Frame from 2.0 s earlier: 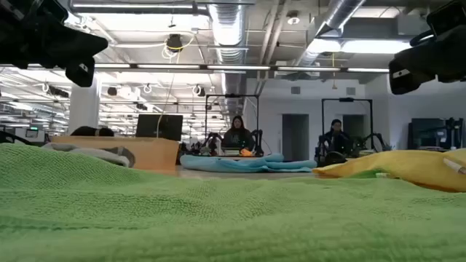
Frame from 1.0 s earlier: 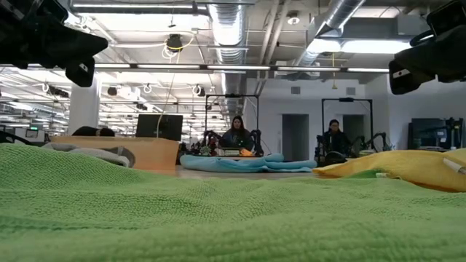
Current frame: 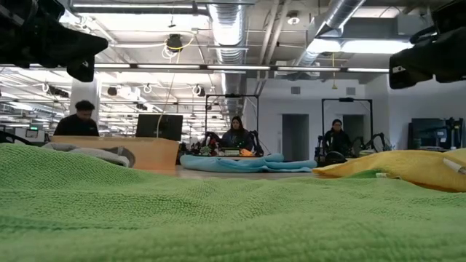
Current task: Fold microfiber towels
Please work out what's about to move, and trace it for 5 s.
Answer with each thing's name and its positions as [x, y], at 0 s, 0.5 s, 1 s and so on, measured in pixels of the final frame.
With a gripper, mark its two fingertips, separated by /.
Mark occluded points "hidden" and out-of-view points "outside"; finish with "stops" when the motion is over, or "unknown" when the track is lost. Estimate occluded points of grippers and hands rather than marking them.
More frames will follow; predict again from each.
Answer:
robot's left gripper: [107, 45]/[107, 45] [103, 42]/[103, 42] [102, 42]/[102, 42] [105, 18]/[105, 18] [133, 24]/[133, 24] [140, 36]/[140, 36] [144, 32]/[144, 32] [144, 34]/[144, 34] [144, 38]/[144, 38] [146, 56]/[146, 56] [148, 62]/[148, 62]
robot's right gripper: [397, 59]/[393, 61] [397, 54]/[393, 55] [396, 48]/[394, 48] [377, 27]/[376, 27] [342, 53]/[342, 53] [331, 99]/[331, 99] [310, 116]/[309, 115] [305, 120]/[303, 120] [305, 158]/[303, 154] [303, 173]/[302, 169] [311, 174]/[308, 170]

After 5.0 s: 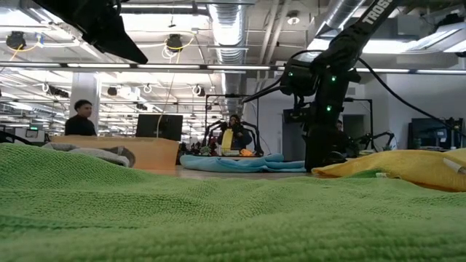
blue microfiber towel: [246, 164] [246, 164] [246, 164] [246, 164] [249, 163] [257, 161] [262, 159] stops
robot's left gripper: [148, 62]/[148, 62] [148, 62]/[148, 62] [148, 62]/[148, 62] [148, 62]/[148, 62] [153, 71]/[155, 70] [193, 96]/[191, 99] [226, 125]/[221, 131] [235, 154]/[230, 157] [224, 161]/[218, 164] [225, 155]/[219, 159] [223, 150]/[216, 153]
robot's right gripper: [311, 174]/[308, 170] [310, 175]/[308, 171] [308, 174]/[306, 170] [306, 172]/[306, 172] [309, 169]/[309, 169] [306, 146]/[306, 146] [306, 141]/[306, 141] stops

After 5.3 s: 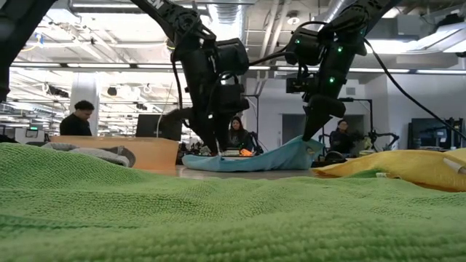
blue microfiber towel: [262, 159] [262, 159] [259, 157] [259, 157] [257, 158] [255, 158] [252, 142] [250, 135] [254, 124] [259, 115] [261, 118]
robot's left gripper: [225, 152]/[217, 154] [221, 160]/[213, 163] [212, 159]/[204, 162] [207, 162]/[206, 162] [191, 167]/[191, 167] [189, 166]/[189, 166] [199, 120]/[199, 120] [200, 105]/[200, 105] [213, 82]/[213, 82] [214, 70]/[214, 70] [211, 73]/[211, 73]
robot's right gripper: [306, 141]/[305, 141] [306, 141]/[305, 141] [306, 141]/[306, 141] [307, 141]/[307, 141] [312, 143]/[312, 143] [324, 146]/[323, 146] [318, 115]/[318, 115] [310, 104]/[310, 104] [308, 86]/[309, 86] [309, 75]/[309, 75] [318, 86]/[318, 86]

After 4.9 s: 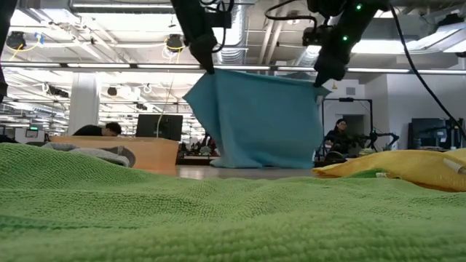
blue microfiber towel: [261, 119] [263, 115] [262, 106] [267, 121] [297, 137] [317, 148] stops
robot's left gripper: [210, 74]/[210, 74] [210, 71]/[210, 71] [213, 58]/[213, 58] [198, 78]/[198, 78] [185, 79]/[185, 79] [217, 95]/[217, 95] [225, 102]/[224, 99] [226, 137]/[231, 129] [231, 158]/[239, 149] [238, 171]/[246, 162] [239, 169]/[248, 161]
robot's right gripper: [317, 87]/[317, 87] [318, 80]/[318, 80] [317, 71]/[318, 71] [329, 87]/[329, 87] [343, 88]/[343, 87] [342, 88]/[342, 87] stops

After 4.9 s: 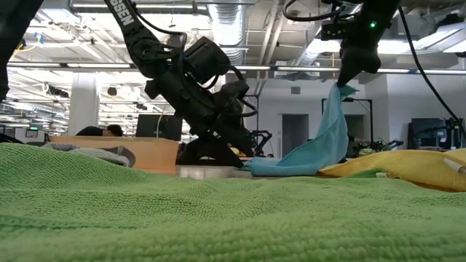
blue microfiber towel: [317, 148] [317, 148] [317, 148] [317, 148] [317, 148] [316, 147] [301, 141] [284, 130] [266, 117] [260, 121] [262, 131]
robot's left gripper: [244, 166]/[252, 157] [239, 169]/[248, 161] [241, 168]/[250, 160] [242, 168]/[251, 160] [250, 176]/[259, 167] [258, 175]/[263, 171] [238, 141]/[238, 141] [219, 105]/[219, 105] [211, 68]/[211, 68] [194, 82]/[194, 82] [184, 99]/[184, 99]
robot's right gripper: [339, 86]/[339, 86] [339, 86]/[339, 86] [339, 86]/[339, 86] [339, 86]/[339, 86] [339, 86]/[339, 86] [340, 86]/[340, 86] [340, 86]/[340, 86] [326, 81]/[326, 81] [312, 66]/[312, 66] [322, 79]/[322, 79] [342, 99]/[342, 98]

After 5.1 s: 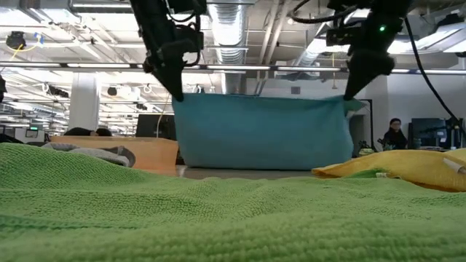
blue microfiber towel: [263, 132] [261, 141] [259, 142] [258, 147] [256, 157] [256, 161] [255, 164] stops
robot's left gripper: [181, 102]/[181, 102] [154, 122]/[154, 122] [161, 123]/[161, 123] [172, 129]/[172, 129] [180, 149]/[180, 149] [181, 155]/[181, 155] [186, 151]/[190, 153] [182, 146]/[184, 151] [197, 146]/[193, 151] [199, 158]/[195, 166] [202, 154]/[199, 162]
robot's right gripper: [347, 100]/[347, 99] [368, 115]/[368, 115] [359, 117]/[359, 117] [346, 128]/[346, 127] [343, 147]/[343, 147] [338, 149]/[338, 148] [336, 150]/[338, 144] [327, 132]/[331, 124] [327, 121]/[327, 116] stops

